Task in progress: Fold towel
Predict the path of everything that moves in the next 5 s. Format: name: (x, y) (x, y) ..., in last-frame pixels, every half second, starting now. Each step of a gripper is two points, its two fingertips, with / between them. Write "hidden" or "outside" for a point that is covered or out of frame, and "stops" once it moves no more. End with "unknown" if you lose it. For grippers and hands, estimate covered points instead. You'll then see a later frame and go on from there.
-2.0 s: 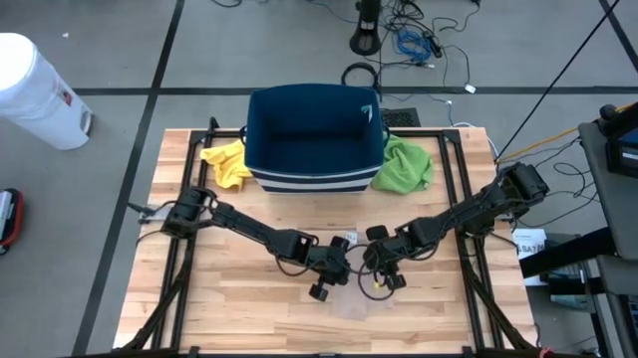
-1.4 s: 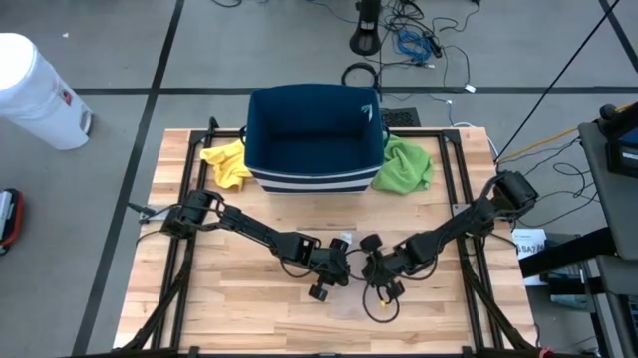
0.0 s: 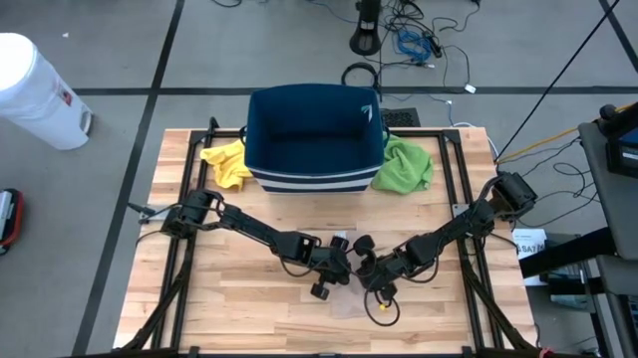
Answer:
pale pink towel: (350, 277) (370, 270) (375, 271) (375, 271) (375, 271) (375, 271) (377, 272) (386, 271) (403, 269) (418, 266) (418, 266)
robot's left gripper: (347, 271)/(346, 276) (352, 273)/(350, 278) (352, 272)/(350, 276) (355, 263)/(353, 268) (356, 256)/(355, 261) (356, 258)/(354, 263) (353, 267)/(351, 272) stops
robot's right gripper: (356, 272)/(356, 271) (378, 258)/(378, 258) (386, 258)/(383, 250) (375, 271)/(372, 264) (382, 284)/(380, 277) (375, 279)/(373, 272) (370, 280)/(367, 273) (376, 272)/(373, 265) (401, 270)/(398, 263) (411, 264)/(409, 257) (388, 237)/(388, 230)

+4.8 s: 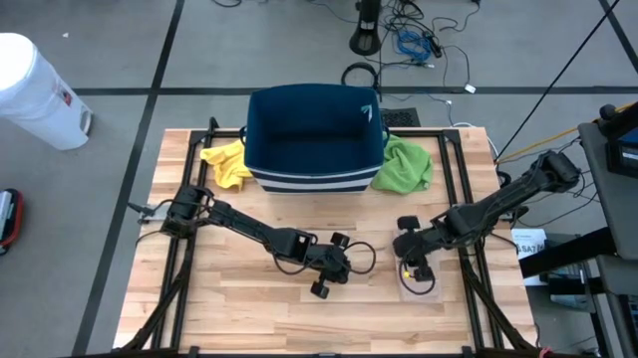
green towel: (402, 165) (402, 165) (402, 165) (402, 165) (401, 168) (397, 183) (385, 203) (385, 204) (379, 206) (374, 207) (372, 210)
robot's left gripper: (350, 269)/(348, 273) (351, 269)/(349, 273) (350, 269)/(349, 273) (350, 269)/(349, 273) (350, 269)/(348, 274) (352, 254)/(351, 258) (358, 245)/(357, 250) (355, 238)/(355, 242) (353, 231)/(352, 235) (352, 224)/(351, 236) (349, 224)/(349, 232)
robot's right gripper: (399, 262)/(397, 254) (381, 221)/(382, 214) (382, 200)/(384, 193) (391, 188)/(393, 181) (393, 188)/(393, 187) (386, 217)/(386, 217) (372, 231)/(372, 231) (370, 234)/(370, 234) (363, 239)/(363, 239) (363, 244)/(363, 243) (360, 252)/(360, 252)

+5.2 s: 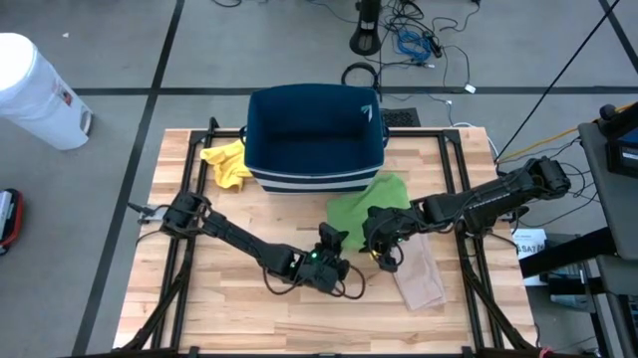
robot's left gripper: (349, 231)/(348, 237) (345, 228)/(344, 234) (347, 235)/(347, 240) (348, 237)/(348, 240) (350, 234)/(350, 237) (351, 233)/(350, 235) (347, 229)/(347, 229) (328, 226)/(328, 226) stops
robot's right gripper: (360, 251)/(360, 251) (359, 248)/(359, 248) (359, 247)/(359, 247) (358, 248)/(358, 248) (358, 248)/(358, 248) (358, 248)/(358, 248) (364, 246)/(364, 243) (379, 258)/(376, 247) (383, 252)/(381, 244) (375, 252)/(373, 246) (377, 244)/(375, 238)

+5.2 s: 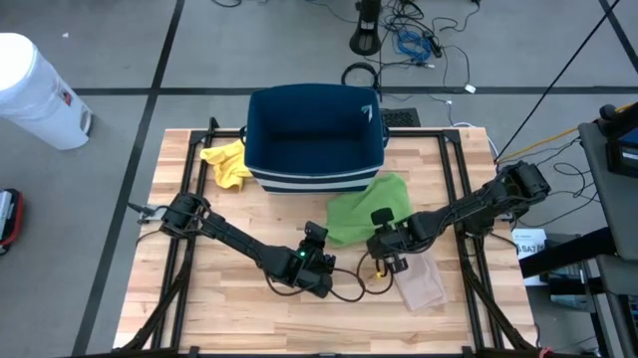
green towel: (371, 213) (371, 213) (367, 220) (364, 238) (363, 268) (356, 272) (354, 282) (349, 286) (344, 275) (347, 253) (357, 269)
robot's left gripper: (328, 229)/(328, 229) (328, 229)/(328, 229) (328, 231)/(328, 231) (334, 252)/(334, 252) (313, 263)/(313, 263) (297, 260)/(297, 260) (289, 272)/(289, 272) (279, 282)/(279, 282) (298, 242)/(298, 242) (307, 213)/(307, 213) (312, 251)/(312, 251)
robot's right gripper: (378, 247)/(376, 241) (381, 247)/(380, 243) (369, 257)/(369, 257) (367, 278)/(367, 278) (404, 277)/(404, 277) (412, 267)/(412, 267) (409, 277)/(409, 277) (414, 287)/(414, 287) (377, 254)/(377, 254) (373, 219)/(373, 219) (392, 266)/(392, 266)

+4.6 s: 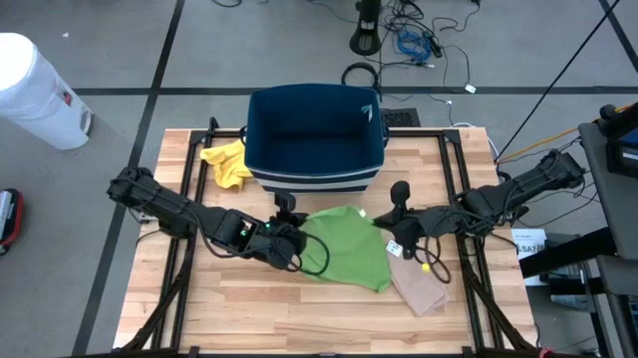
green towel: (348, 249) (359, 274) (349, 293) (351, 276) (352, 271) (352, 266) (351, 266) (352, 265) (352, 274) (352, 281) (352, 284)
robot's left gripper: (308, 214)/(308, 214) (310, 263)/(310, 263) (298, 270)/(298, 270) (316, 231)/(316, 231) (317, 229)/(317, 229) (321, 211)/(321, 212) (318, 208)/(318, 208) (329, 211)/(329, 211) (321, 250)/(321, 250) (314, 263)/(314, 263) (313, 276)/(313, 276)
robot's right gripper: (372, 222)/(372, 222) (404, 275)/(404, 275) (418, 280)/(418, 280) (378, 249)/(378, 249) (382, 248)/(382, 248) (379, 229)/(379, 229) (383, 242)/(383, 242) (390, 229)/(390, 229) (397, 261)/(397, 261) (399, 281)/(399, 281) (392, 290)/(392, 290)

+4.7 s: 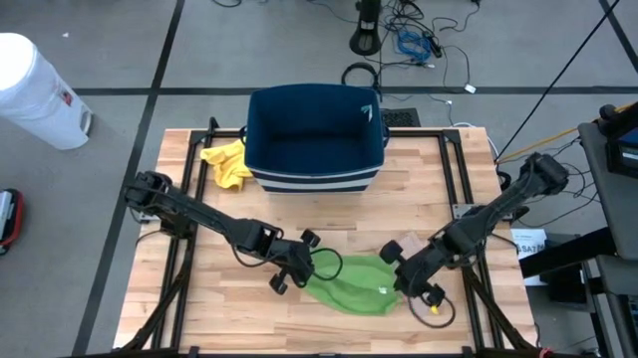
robot's left gripper: (314, 269)/(314, 269) (310, 279)/(310, 279) (308, 281)/(308, 282) (311, 284)/(308, 290) (312, 286)/(306, 298) (304, 288)/(300, 300) (317, 277)/(314, 289) (321, 257)/(319, 268) (318, 251)/(316, 262) (318, 251)/(316, 263) (319, 245)/(317, 256)
robot's right gripper: (394, 288)/(394, 288) (391, 291)/(391, 291) (397, 303)/(396, 302) (400, 311)/(393, 305) (399, 311)/(392, 304) (385, 299)/(379, 292) (369, 284)/(365, 276) (379, 266)/(377, 258) (388, 263)/(387, 256) (391, 258)/(391, 258) (387, 256)/(387, 256)

